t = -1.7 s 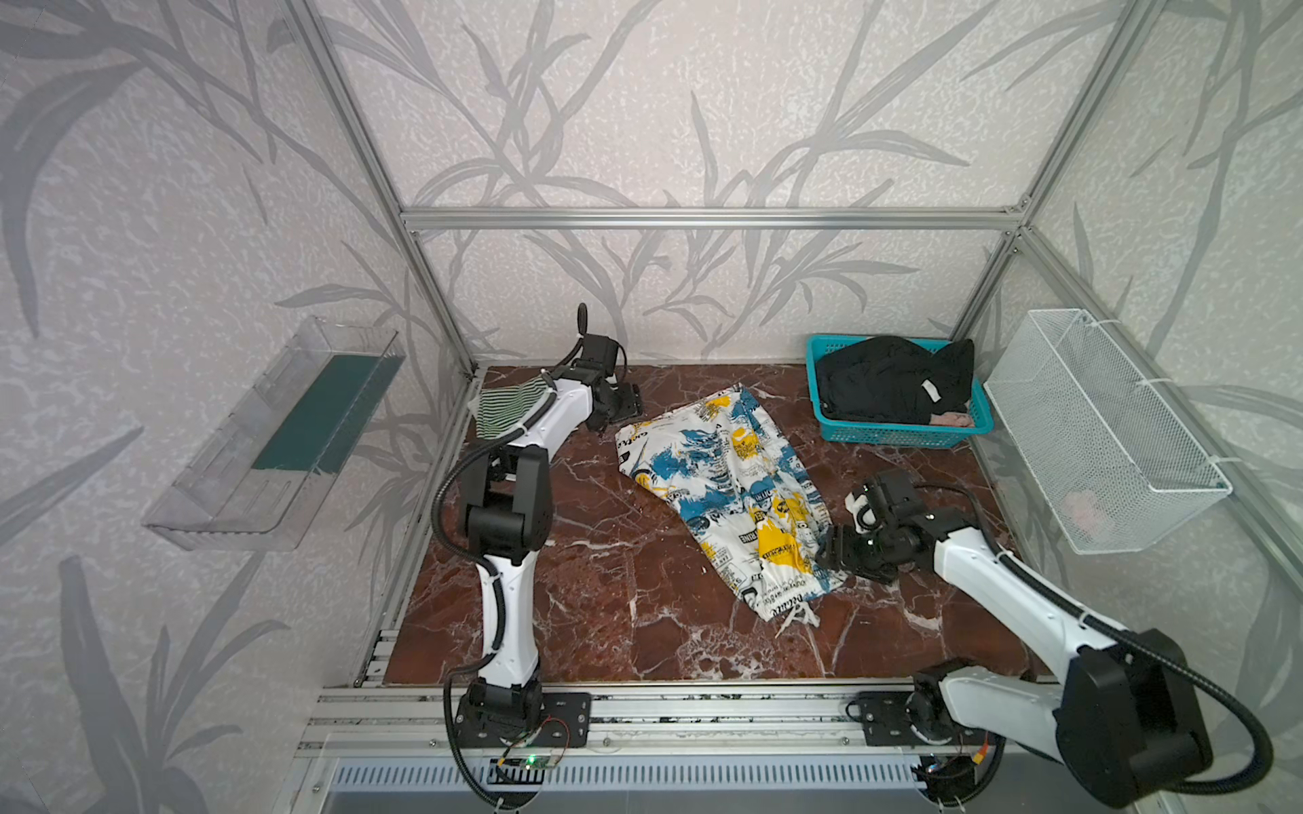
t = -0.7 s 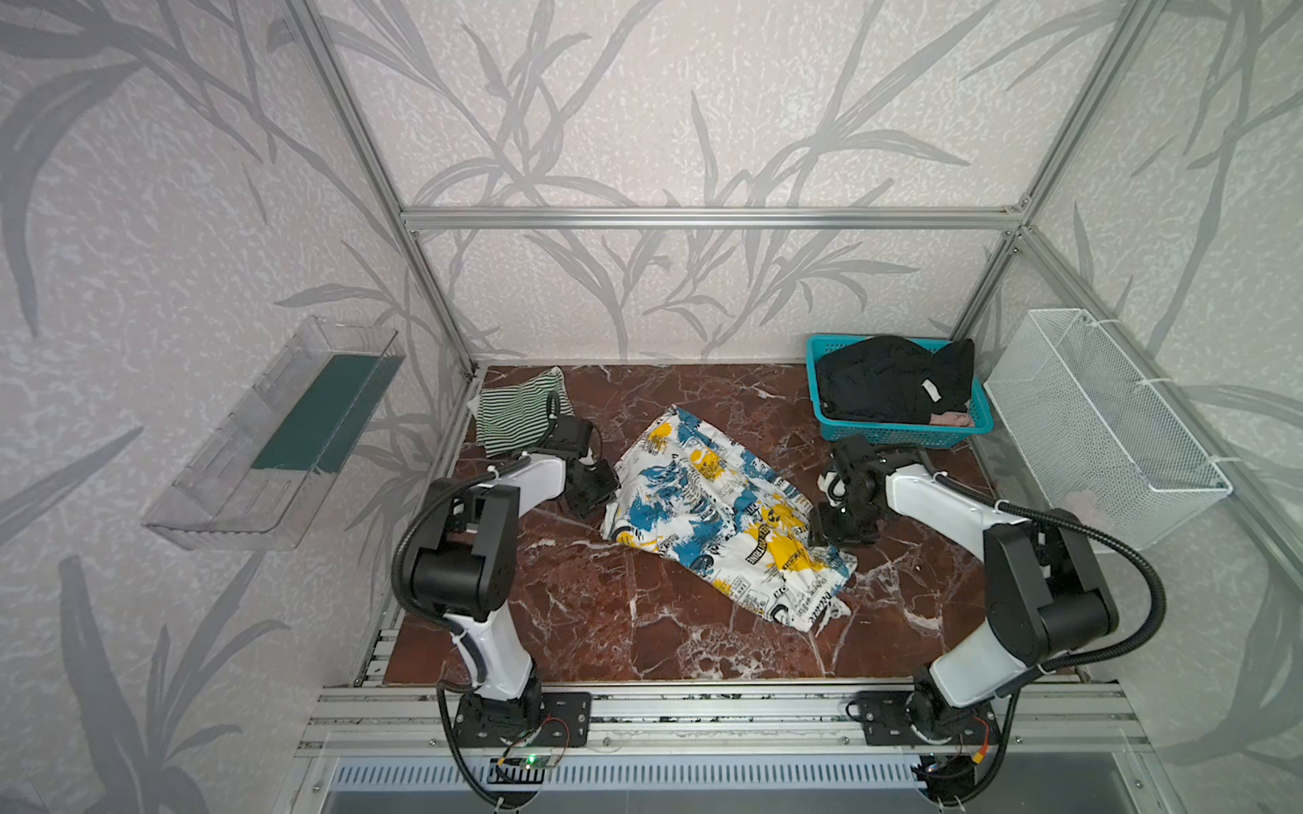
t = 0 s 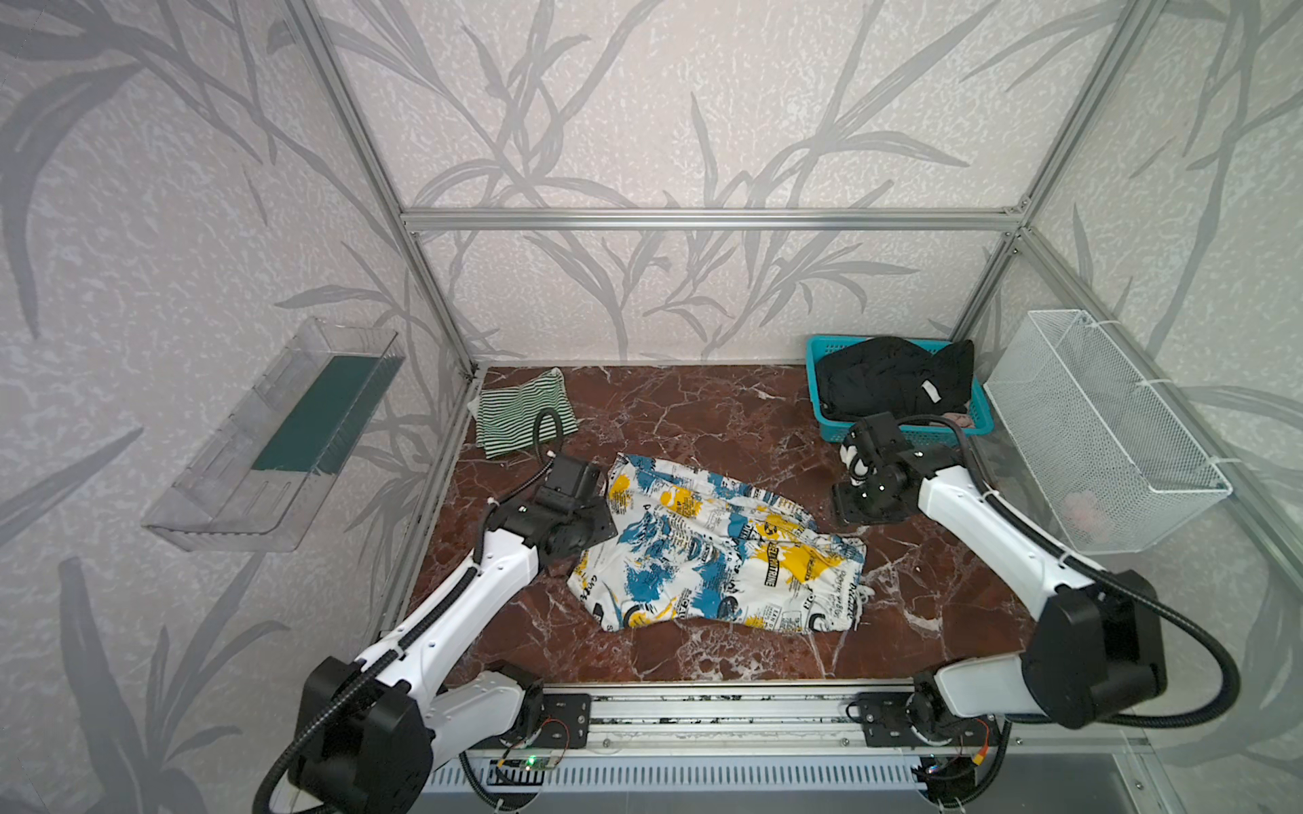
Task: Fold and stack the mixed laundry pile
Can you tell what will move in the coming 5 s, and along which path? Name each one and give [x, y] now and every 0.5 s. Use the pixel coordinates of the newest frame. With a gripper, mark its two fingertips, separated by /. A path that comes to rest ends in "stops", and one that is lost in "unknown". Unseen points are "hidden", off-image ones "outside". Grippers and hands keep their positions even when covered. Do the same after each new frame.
robot's left gripper: [582, 533]/[609, 522] [614, 468]/[641, 467] [620, 474]/[638, 475] [626, 472]/[635, 473] [629, 468]/[629, 468] [613, 434]/[613, 434] [623, 454]/[636, 452] [628, 470]/[641, 469] [634, 472]/[643, 471] [636, 470]/[636, 470] [629, 417]/[629, 417]
robot's right gripper: [832, 515]/[867, 513] [850, 551]/[885, 555] [840, 551]/[871, 556] [835, 552]/[861, 557] [842, 556]/[845, 557] [837, 539]/[839, 540] stops

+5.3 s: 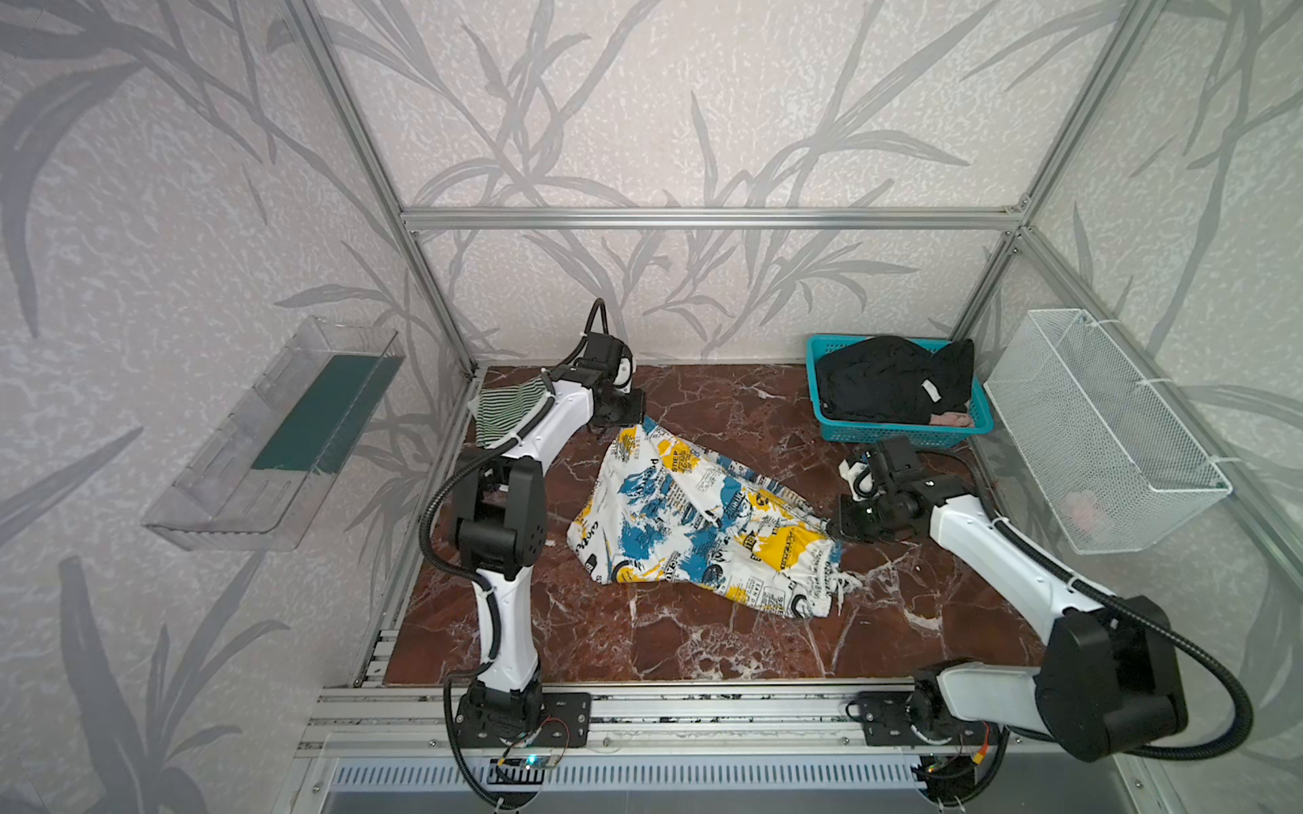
white, blue and yellow printed garment: [696, 521] [694, 495] [711, 497] [711, 497] [711, 497] [714, 497] [735, 488] [737, 484] [737, 484] [735, 486] [711, 511]
robot's left gripper: [638, 416]/[638, 416] [637, 382]/[637, 382] [647, 391]/[660, 390] [619, 393]/[645, 392] [614, 498]/[639, 495] [623, 501]/[644, 496] [623, 492]/[645, 487] [611, 494]/[638, 489] [637, 452]/[661, 449] [628, 490]/[648, 486] [606, 559]/[625, 552]
robot's right gripper: [827, 529]/[829, 530] [821, 519]/[823, 519] [821, 516]/[838, 522] [815, 491]/[841, 491] [754, 488]/[779, 478] [758, 475]/[761, 474] [779, 459]/[779, 459] [773, 471]/[798, 465] [776, 483]/[802, 476] [783, 533]/[810, 529] [812, 531]/[851, 530]

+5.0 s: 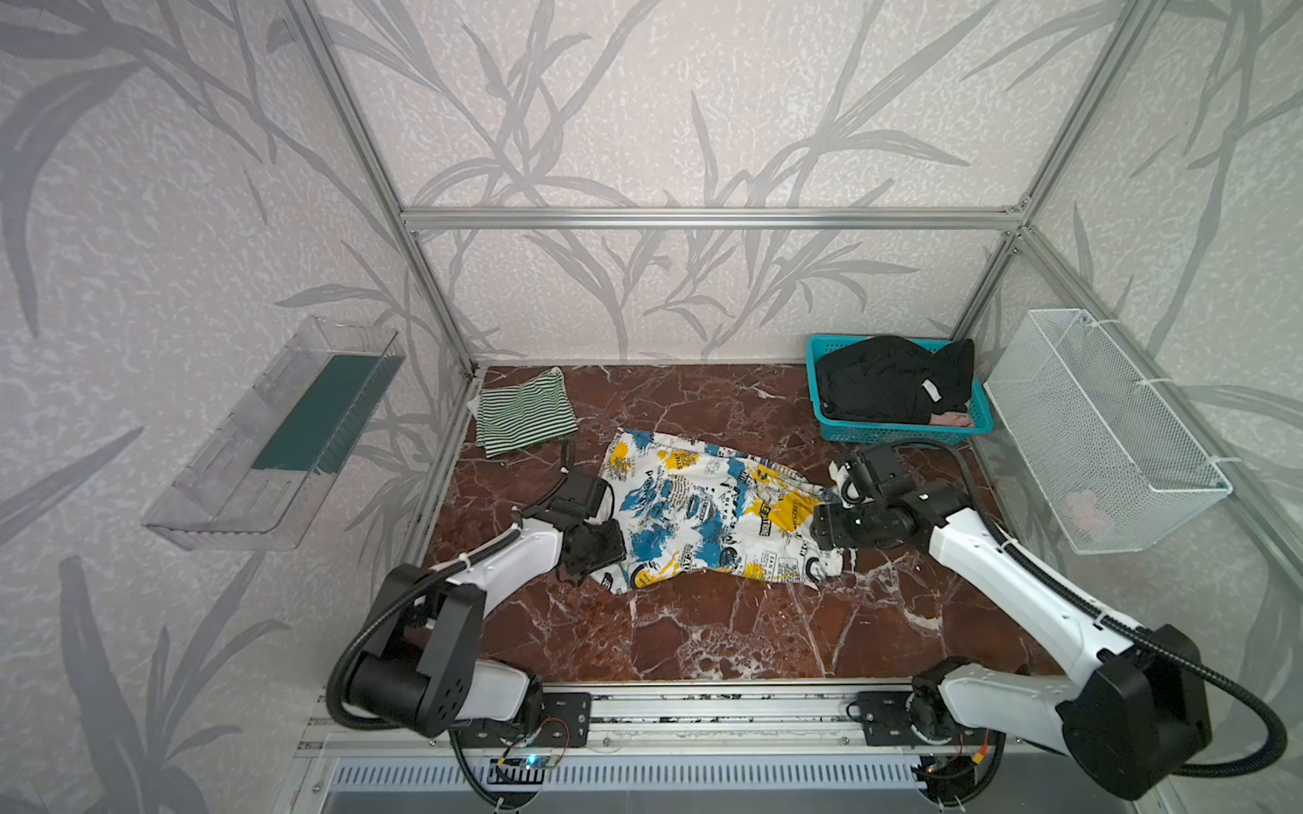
white, blue and yellow printed garment: [711, 511] [705, 520] [704, 521] [702, 517] [699, 512] [727, 519] [736, 528] [725, 536] [708, 542] stops
robot's left gripper: [606, 559]/[625, 552] [595, 536]/[615, 529] [605, 510]/[622, 505] [604, 519]/[619, 515] [608, 520]/[620, 517] [651, 533]/[662, 530] [694, 541]/[704, 539] [671, 553]/[682, 550] [640, 561]/[648, 557] [628, 564]/[634, 561] [634, 541]/[651, 535]
robot's right gripper: [812, 531]/[851, 530] [814, 547]/[853, 555] [805, 540]/[841, 551] [796, 522]/[819, 529] [815, 524]/[817, 524] [831, 489]/[833, 488] [768, 496]/[770, 495] [722, 530]/[724, 528] [690, 519]/[694, 518] [657, 533]/[677, 521] [680, 520]/[704, 506]

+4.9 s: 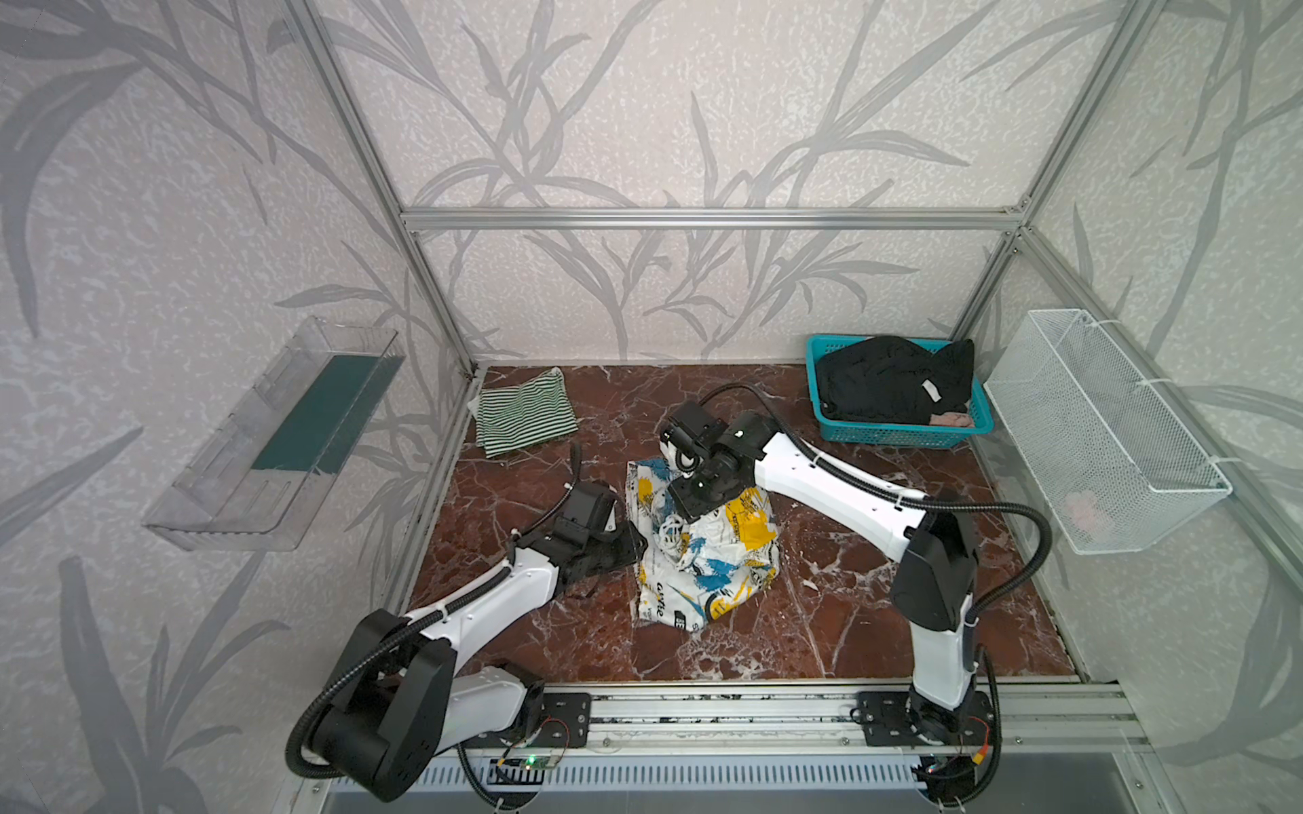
white, blue and yellow printed garment: [700, 543] [700, 543] [700, 543] [694, 546] [685, 548] [680, 549] [678, 547] [678, 542] [665, 528] stops
robot's left gripper: [631, 550]/[646, 544] [657, 527]/[672, 523] [665, 525]/[665, 525] [647, 526]/[647, 526] [642, 525]/[642, 525] [639, 526]/[639, 526] [595, 537]/[615, 526] [613, 537]/[626, 530] [652, 476]/[661, 471] [621, 446]/[647, 433] [578, 559]/[611, 538]
robot's right gripper: [678, 511]/[702, 498] [692, 534]/[707, 526] [689, 523]/[690, 523] [664, 512]/[665, 512] [644, 511]/[645, 510] [640, 523]/[641, 523] [636, 516]/[655, 503] [721, 509]/[741, 500] [690, 602]/[706, 594] [660, 560]/[680, 549] [739, 499]/[760, 494]

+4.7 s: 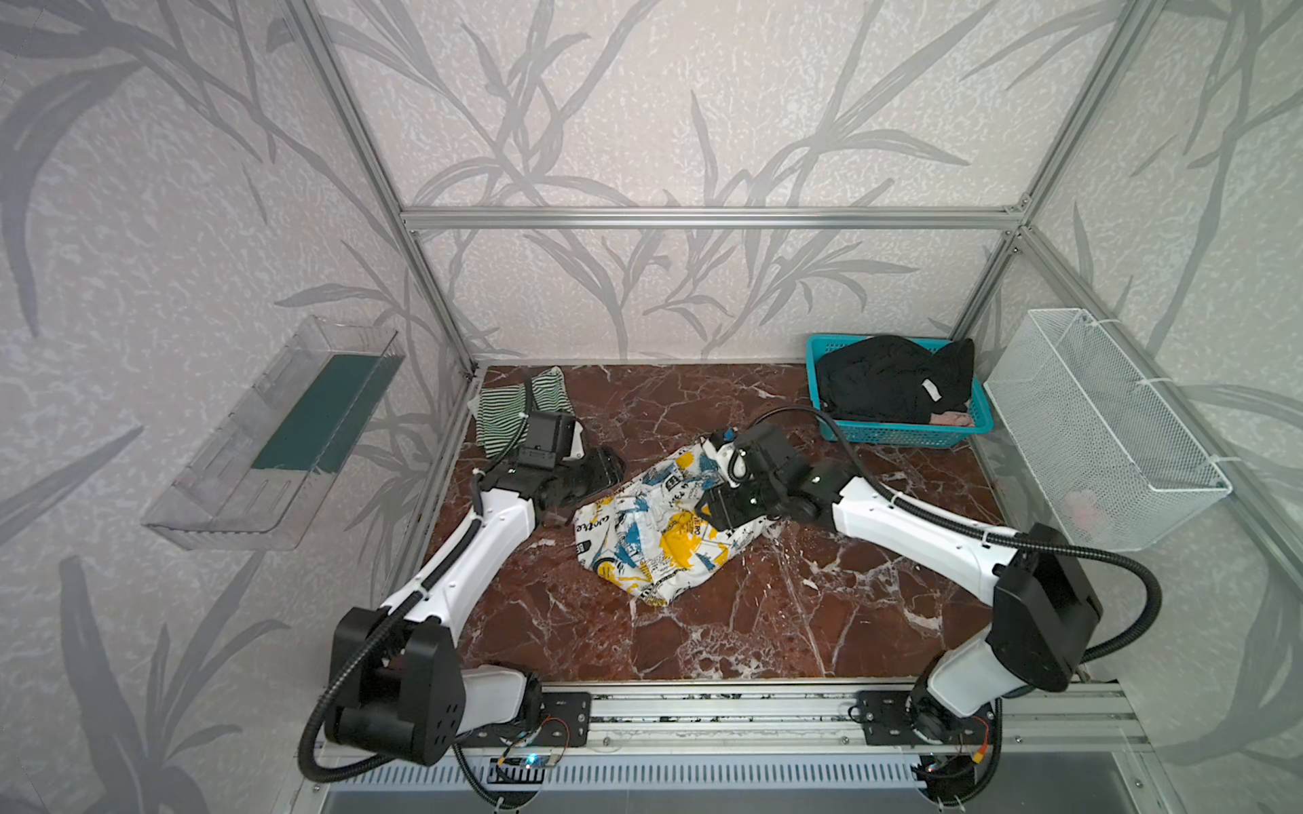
white, blue and yellow printed garment: [668, 519] [670, 525] [673, 531] [673, 522] [672, 502] [648, 465] [592, 412] [562, 389] [568, 389] [539, 406] [533, 409]
robot's left gripper: [598, 481]/[626, 467] [575, 576]/[612, 552] [602, 572]/[633, 548] [609, 564]/[629, 550] [629, 536]/[631, 534] [616, 434]/[616, 434] [551, 365]/[551, 365] [563, 358]/[563, 358] [541, 347]/[541, 347] [475, 366]/[518, 363] [506, 428]/[555, 422]
robot's right gripper: [695, 512]/[719, 502] [742, 519]/[761, 515] [740, 558]/[758, 555] [740, 555]/[759, 552] [752, 526]/[775, 520] [774, 520]/[800, 514] [784, 531]/[809, 525] [780, 530]/[805, 523] [776, 529]/[801, 522] [775, 530]/[799, 522] [793, 500]/[837, 487]

